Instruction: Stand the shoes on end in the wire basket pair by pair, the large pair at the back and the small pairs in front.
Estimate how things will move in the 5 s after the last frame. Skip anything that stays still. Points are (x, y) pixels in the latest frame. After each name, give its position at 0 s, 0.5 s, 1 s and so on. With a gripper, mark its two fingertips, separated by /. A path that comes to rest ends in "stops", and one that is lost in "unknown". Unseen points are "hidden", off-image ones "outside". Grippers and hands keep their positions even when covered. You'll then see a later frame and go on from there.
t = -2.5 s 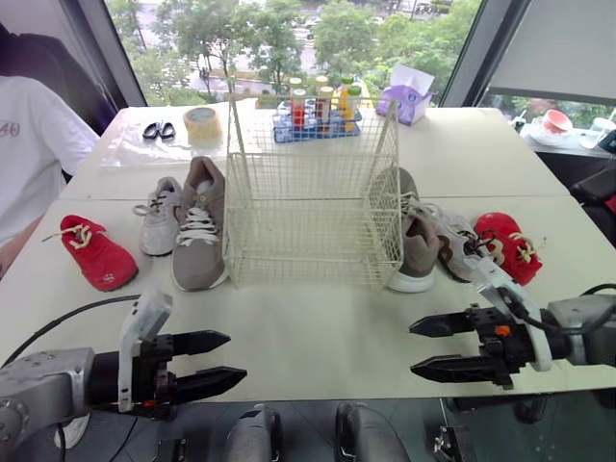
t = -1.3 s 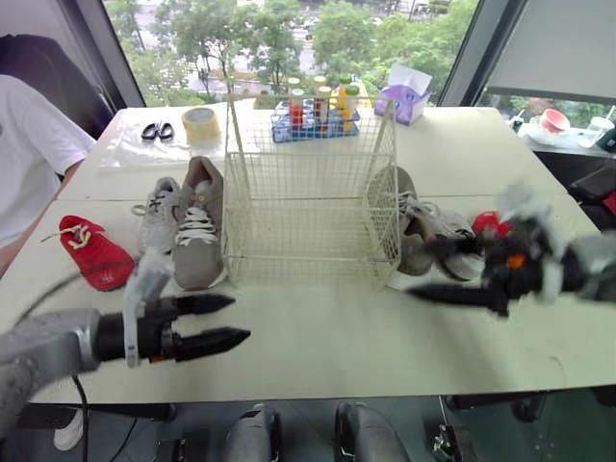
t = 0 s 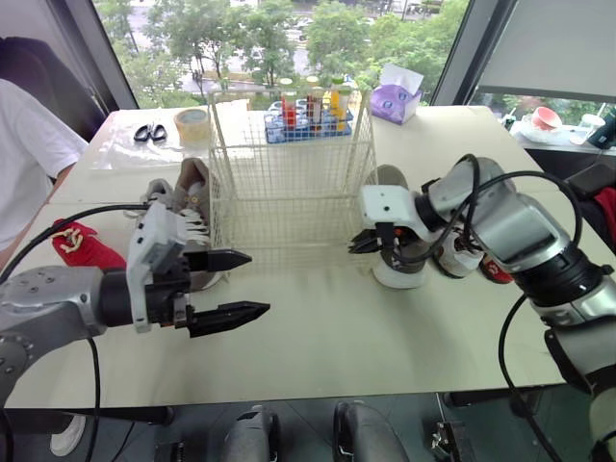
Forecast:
large gray sneaker: (396, 226) (402, 229) (405, 231) (404, 232) (404, 233) (403, 182) (404, 52) (338, 36) (273, 42) (240, 12) (246, 8)
left gripper: (252, 259)/(270, 306) (255, 243)/(276, 278) (259, 239)/(283, 268) (266, 255)/(292, 284) (273, 270)/(301, 301) (249, 225)/(271, 244) (177, 90)/(182, 78) (166, 20)/(165, 5) (164, 7)/(162, 0) (140, 2)/(134, 0) (154, 9)/(150, 6)
right gripper: (350, 240)/(348, 250) (407, 156)/(383, 173) (437, 124)/(401, 143) (427, 169)/(396, 185) (418, 214)/(391, 226) (421, 187)/(403, 196) (443, 53)/(442, 59) (398, 23)/(394, 41) (399, 31)/(389, 48) (461, 19)/(449, 21) (463, 11)/(451, 7)

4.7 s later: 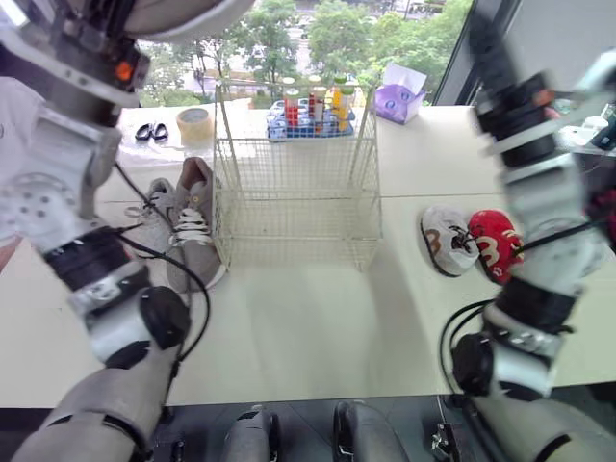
large gray sneaker: (226, 0) (260, 13) (293, 26) (318, 38) (332, 50) (345, 61) (355, 77) (361, 95) (360, 109) (358, 120) (362, 121)
left gripper: (130, 0)/(123, 0) (171, 15)/(168, 9) (211, 30)/(212, 19) (231, 64)/(239, 53) (219, 128)/(241, 127) (207, 191)/(243, 200) (204, 213)/(244, 224) (208, 206)/(246, 215) (215, 203)/(252, 212) (218, 198)/(254, 208) (189, 187)/(215, 193)
right gripper: (486, 14)/(474, 10) (447, 9)/(436, 6) (408, 3)/(398, 2) (383, 8)/(370, 12) (378, 26)/(357, 40) (373, 45)/(344, 69) (379, 56)/(349, 88) (392, 62)/(366, 99) (394, 86)/(372, 124) (401, 109)/(384, 145) (418, 136)/(411, 176)

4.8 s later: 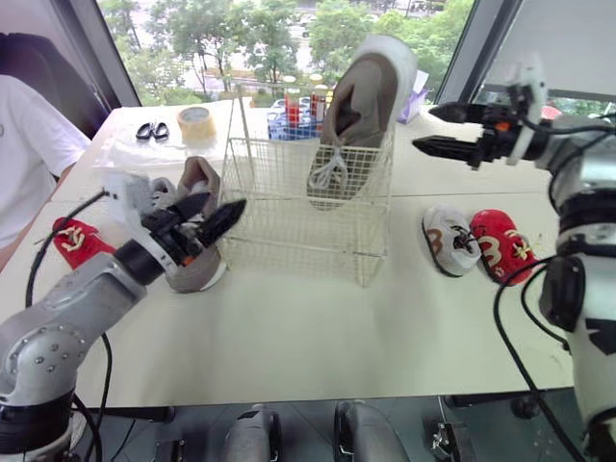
large gray sneaker: (361, 120) (365, 122) (365, 122) (368, 122) (372, 121) (373, 121) (373, 121) (373, 121) (373, 121) (371, 123) (369, 126)
large gray sneaker: (196, 226) (199, 224) (199, 224) (201, 221) (156, 92) (233, 20) (279, 32) (280, 72) (278, 103) (277, 113) (277, 117)
small white sneaker: (155, 218) (159, 216) (159, 216) (159, 216) (163, 213) hidden (164, 212) hidden hidden hidden (169, 217)
left gripper: (210, 193)/(246, 199) (159, 179)/(167, 183) (192, 189)/(200, 193) (199, 193)/(205, 197) (134, 56)/(141, 59) (209, 7)/(221, 8) (260, 3)/(274, 5) (254, 26)/(278, 40) (239, 61)/(281, 93) (250, 147)/(288, 183) (268, 246)/(296, 282)
right gripper: (427, 111)/(411, 142) (405, 173)/(411, 226) (378, 214)/(368, 261) (386, 203)/(370, 247) (396, 191)/(376, 232) (432, 162)/(405, 198) (454, 143)/(422, 178) (449, 142)/(417, 175) (437, 146)/(406, 177) (456, 186)/(425, 206) (484, 235)/(451, 243)

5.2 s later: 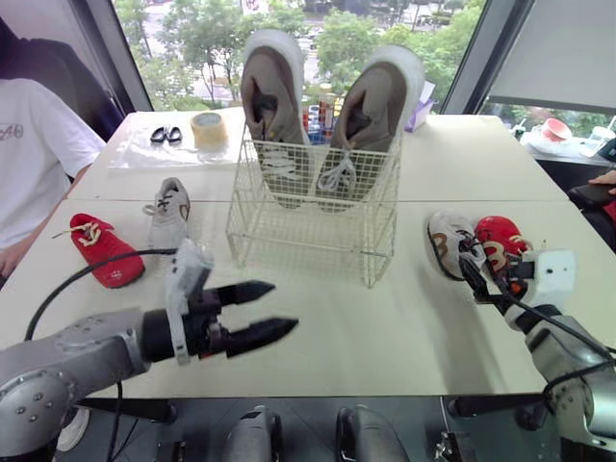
small white sneaker: (457, 244) (457, 244) (470, 212) (503, 76) (395, 0) (317, 32) (291, 42) (259, 4) (276, 25) (294, 46) (327, 59)
left gripper: (275, 286)/(299, 321) (289, 297)/(312, 336) (275, 276)/(298, 309) (229, 167)/(243, 176) (202, 19)/(197, 0) (222, 23)/(221, 10) (222, 35)/(220, 22) (175, 5)/(163, 4) (206, 28)/(197, 22) (237, 51)/(231, 41) (258, 87)/(260, 75)
right gripper: (496, 254)/(461, 258) (480, 251)/(449, 256) (473, 219)/(456, 224) (487, 84)/(469, 88) (371, 0)/(337, 0) (351, 59)/(328, 79) (362, 84)/(342, 97) (403, 71)/(392, 59) (397, 50)/(387, 38) (392, 28)/(381, 17) (405, 10)/(395, 0)

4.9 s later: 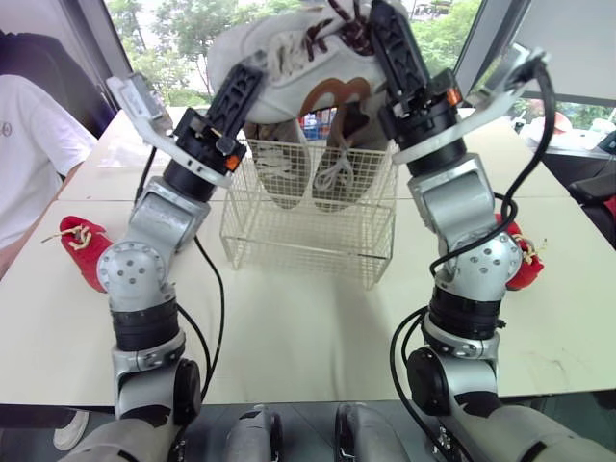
large gray sneaker: (368, 127) (371, 125) (368, 124) (369, 125) (372, 125) (374, 124) (372, 120) (373, 120) (379, 121) stops
small white sneaker: (308, 63) (404, 44) (398, 126) (378, 174) (371, 193) stops
small white sneaker: hidden (167, 217) (163, 217) (165, 217) (167, 216) (166, 216) (160, 215) (153, 187) (170, 84) (248, 64) (290, 117)
left gripper: (262, 69)/(258, 56) (243, 157)/(270, 150) (241, 204)/(274, 206) (240, 209)/(272, 212) (193, 186)/(230, 187) (113, 149)/(150, 147) (151, 176)/(158, 181) (147, 180)/(154, 185) (153, 72)/(156, 71) (222, 49)/(226, 45) (268, 124)/(282, 129)
right gripper: (387, 12)/(377, 0) (478, 2)/(464, 0) (421, 69)/(410, 91) (382, 108)/(372, 152) (386, 121)/(378, 183) (395, 155)/(396, 217) (362, 238)/(366, 293) (373, 220)/(368, 271) (382, 200)/(374, 244) (393, 191)/(384, 226) (403, 199)/(392, 231)

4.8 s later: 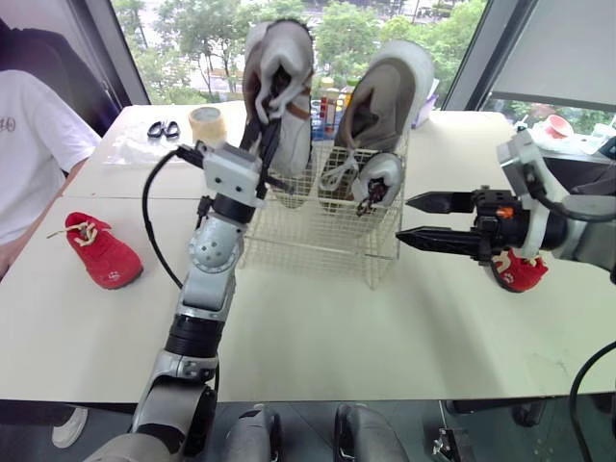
large gray sneaker: (376, 124) (376, 124) (376, 124) (376, 124) (376, 128) (369, 131) (364, 130) (360, 130) (344, 126) (361, 128) (356, 128)
large gray sneaker: (279, 115) (279, 115) (275, 116) (273, 116) (276, 119) (271, 122) (266, 124) (263, 124) (244, 122) (262, 120) (257, 120)
small white sneaker: (374, 193) (374, 193) (374, 193) (374, 193) (374, 196) (370, 197) (365, 197) (363, 197) (349, 193) (365, 196) (361, 196)
small white sneaker: (286, 98) (295, 145) (304, 167) (306, 183) (305, 186) (302, 188) (298, 189) (295, 189) (282, 189) (295, 188) (292, 188)
small red shoe: (514, 255) (514, 255) (514, 255) (514, 255) (514, 255) (509, 254) (506, 252) (505, 247) hidden (366, 24) (327, 58)
white wire basket: (318, 190) (318, 190) (318, 191) (318, 192) (318, 193) (314, 195) (310, 195) (308, 195) (294, 195) (308, 194) (303, 194)
left gripper: (262, 108)/(277, 114) (276, 149)/(290, 153) (273, 152)/(308, 172) (232, 119)/(281, 150) (240, 215)/(271, 242) (285, 268)/(306, 305) (295, 272)/(314, 312) (269, 246)/(295, 281) (207, 117)/(223, 119) (175, 12)/(149, 0) (226, 53)/(229, 19)
right gripper: (404, 202)/(395, 235) (402, 195)/(388, 226) (400, 195)/(386, 226) (412, 190)/(395, 218) (527, 212)/(489, 225) (552, 265)/(505, 266) (530, 270)/(492, 266) (516, 255)/(493, 254) (606, 0)/(589, 0) (385, 48)/(358, 65) (358, 87)/(333, 103)

